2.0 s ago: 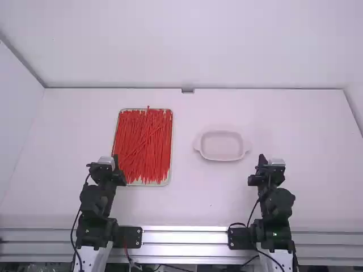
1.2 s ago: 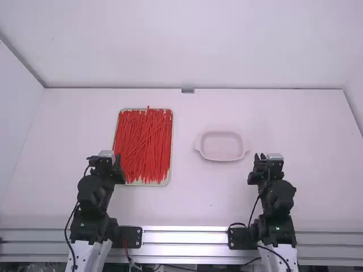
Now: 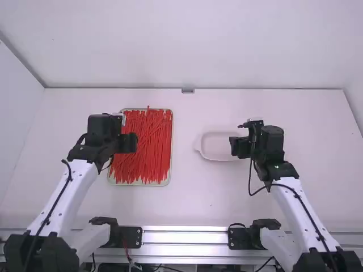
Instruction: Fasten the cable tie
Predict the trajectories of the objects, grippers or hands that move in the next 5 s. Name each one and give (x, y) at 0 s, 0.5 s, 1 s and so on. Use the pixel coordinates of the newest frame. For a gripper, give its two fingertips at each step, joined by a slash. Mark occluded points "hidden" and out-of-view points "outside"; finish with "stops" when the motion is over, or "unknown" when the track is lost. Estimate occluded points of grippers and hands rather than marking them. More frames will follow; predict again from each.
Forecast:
robot's left gripper: (118, 139)/(138, 139) (120, 136)/(143, 135) (120, 137)/(143, 135) (119, 132)/(142, 131) (120, 116)/(143, 115) (130, 115)/(150, 114) (131, 114)/(151, 114) (132, 114)/(152, 115) (137, 115)/(157, 117) (138, 119)/(157, 121) (142, 119)/(154, 120)
robot's right gripper: (230, 138)/(249, 135) (223, 135)/(245, 132) (221, 136)/(243, 132) (215, 137)/(236, 132) (204, 140)/(225, 131) (197, 134)/(217, 123) (197, 134)/(215, 124) stops

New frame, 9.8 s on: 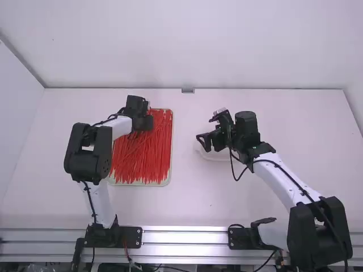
red cable tie: (146, 138) (146, 136) (145, 132) (142, 124) (134, 120) (130, 130) (136, 138) (153, 135) (171, 133) (181, 130) (190, 126)
robot's left gripper: (148, 123)/(149, 123) (148, 119)/(149, 119) (148, 112)/(149, 112) (146, 97)/(147, 97) (136, 81)/(137, 81) (125, 90)/(126, 90) (135, 110)/(135, 110) (150, 108)/(151, 108) (169, 105)/(169, 105) (171, 105)/(172, 105) (164, 101)/(176, 108)
robot's right gripper: (197, 137)/(215, 127) (197, 137)/(215, 127) (197, 137)/(215, 127) (197, 137)/(215, 127) (198, 136)/(216, 126) (198, 136)/(216, 126) (189, 135)/(205, 122) (174, 131)/(187, 115) (162, 133)/(177, 115) (166, 123)/(170, 120) (175, 117)/(175, 117)

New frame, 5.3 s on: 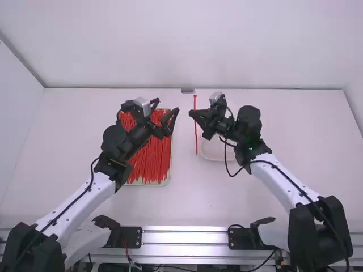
red cable tie: (196, 125) (206, 125) (204, 123) (195, 125) (192, 126) (189, 127) (189, 126) (190, 125) (191, 124) (186, 123) (181, 123)
robot's left gripper: (160, 100)/(178, 109) (153, 90)/(172, 106) (167, 85)/(174, 110) (181, 87)/(178, 112) (190, 94)/(186, 117) (194, 103)/(193, 111) (193, 107)/(193, 107) (194, 104)/(194, 104) (194, 100)/(194, 100) (194, 102)/(194, 102) (177, 92)/(177, 92)
robot's right gripper: (190, 112)/(190, 112) (200, 115)/(200, 115) (199, 114)/(199, 114) (189, 115)/(189, 115) (185, 117)/(185, 117) (183, 119)/(183, 119) (184, 118)/(184, 118) (182, 130)/(188, 106) (188, 127)/(195, 103) (192, 141)/(193, 112) (192, 145)/(192, 114)

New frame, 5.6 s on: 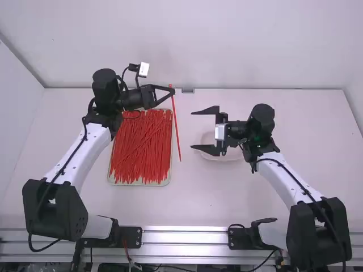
robot's left gripper: (174, 91)/(174, 91) (174, 91)/(174, 91) (175, 88)/(175, 88) (170, 76)/(170, 76) (170, 86)/(170, 86) (176, 90)/(176, 90) (176, 87)/(176, 87) (176, 88)/(176, 88) (175, 94)/(175, 94) (176, 94)/(176, 94) (181, 95)/(181, 95)
robot's right gripper: (192, 146)/(192, 115) (192, 145)/(192, 115) (192, 145)/(192, 115) (192, 145)/(192, 115) (193, 150)/(191, 125) (189, 150)/(187, 130) (180, 153)/(176, 136) (180, 152)/(176, 137) (180, 151)/(176, 136) (179, 147)/(176, 139) (175, 148)/(174, 143)

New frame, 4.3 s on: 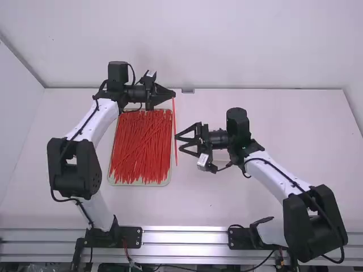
robot's right gripper: (180, 149)/(176, 138) (177, 147)/(175, 141) (175, 148)/(174, 144) (175, 147)/(175, 147) (177, 145)/(177, 145) stops

